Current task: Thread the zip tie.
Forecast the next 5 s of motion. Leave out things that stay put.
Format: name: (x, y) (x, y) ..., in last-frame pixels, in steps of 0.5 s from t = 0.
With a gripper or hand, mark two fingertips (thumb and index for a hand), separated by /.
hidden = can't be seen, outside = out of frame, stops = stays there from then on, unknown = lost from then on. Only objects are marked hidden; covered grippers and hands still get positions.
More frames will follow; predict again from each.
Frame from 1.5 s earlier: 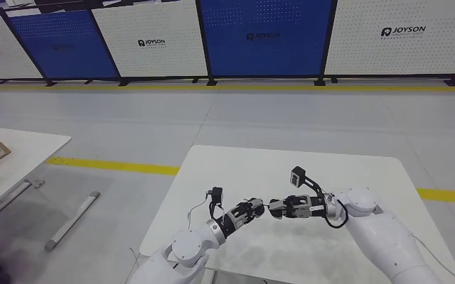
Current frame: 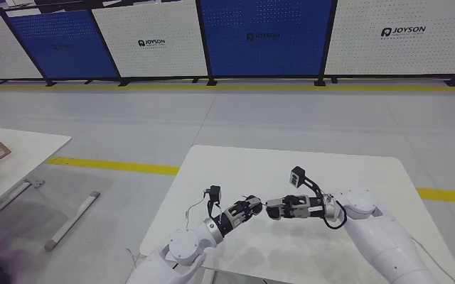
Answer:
black zip tie: (257, 201) (255, 198) (253, 196) (252, 196) (250, 193) (241, 182) (240, 184) (241, 189) (240, 191) (240, 184) (224, 187)
robot's left gripper: (260, 197)/(260, 197) (258, 194)/(258, 194) (257, 193)/(257, 193) (254, 190)/(254, 190) (254, 190)/(254, 189) (243, 177)/(243, 177) (242, 174)/(242, 174) (243, 186)/(243, 185) (243, 187)/(243, 187) (242, 180)/(242, 179) (227, 182)/(227, 182)
robot's right gripper: (266, 203)/(266, 209) (287, 188)/(282, 212) (287, 189)/(282, 212) (297, 182)/(286, 207) stops

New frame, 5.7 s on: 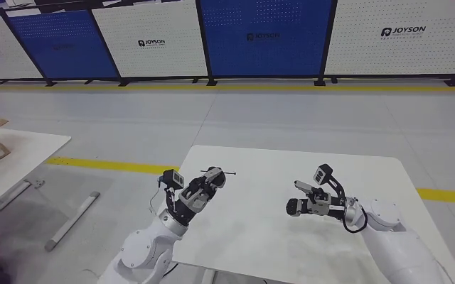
black zip tie: (218, 172) (232, 188) (232, 194) (232, 200) (232, 195) (231, 187) (236, 189) (242, 196) (243, 197) (243, 194) (242, 191)
robot's left gripper: (220, 167)/(220, 167) (234, 184)/(234, 184) (235, 192)/(235, 192) (235, 198)/(235, 198) (235, 179)/(235, 179) (226, 171)/(225, 171) (242, 188)/(242, 188) (246, 192)/(246, 192) (248, 196)/(248, 196) (249, 194)/(249, 194) (245, 187)/(245, 186)

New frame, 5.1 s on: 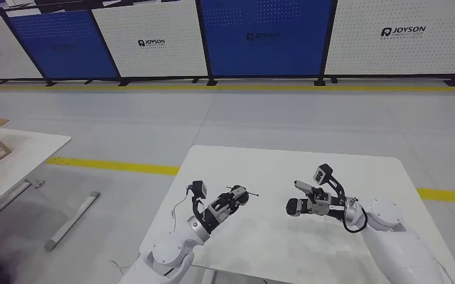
robot's right gripper: (297, 182)/(286, 207) (307, 159)/(296, 188) (304, 155)/(305, 181) (306, 178)/(322, 193) (307, 176)/(326, 191) (317, 190)/(346, 194) (316, 190)/(349, 196) (318, 193)/(352, 201) (324, 195)/(354, 204) (329, 199)/(350, 206) (329, 201)/(347, 206)

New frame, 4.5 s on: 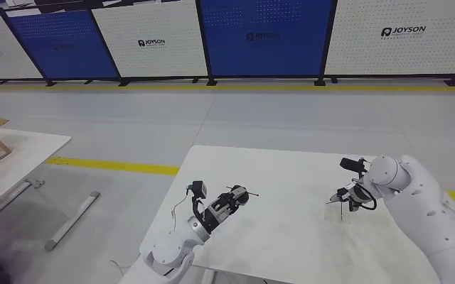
robot's right gripper: (329, 199)/(350, 206) (329, 201)/(347, 206) (331, 202)/(346, 207) (334, 206)/(344, 209) (336, 209)/(344, 211) (340, 209)/(340, 210) (339, 208)/(339, 208) (335, 208)/(342, 209) (334, 206)/(342, 208) (338, 209)/(339, 209) (338, 207)/(339, 207)

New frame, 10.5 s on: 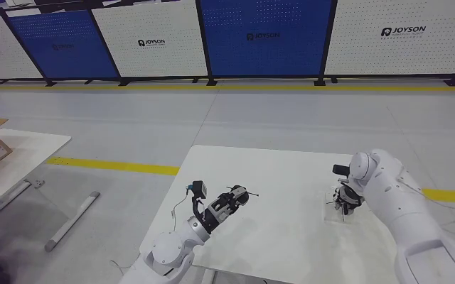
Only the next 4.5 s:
robot's right gripper: (334, 208)/(344, 211) (331, 205)/(342, 207) (329, 201)/(347, 205) (328, 195)/(344, 199) (328, 187)/(353, 193) (325, 184)/(349, 187) (317, 192)/(337, 198) (319, 196)/(342, 197) (321, 195)/(349, 195) (322, 197)/(353, 197)

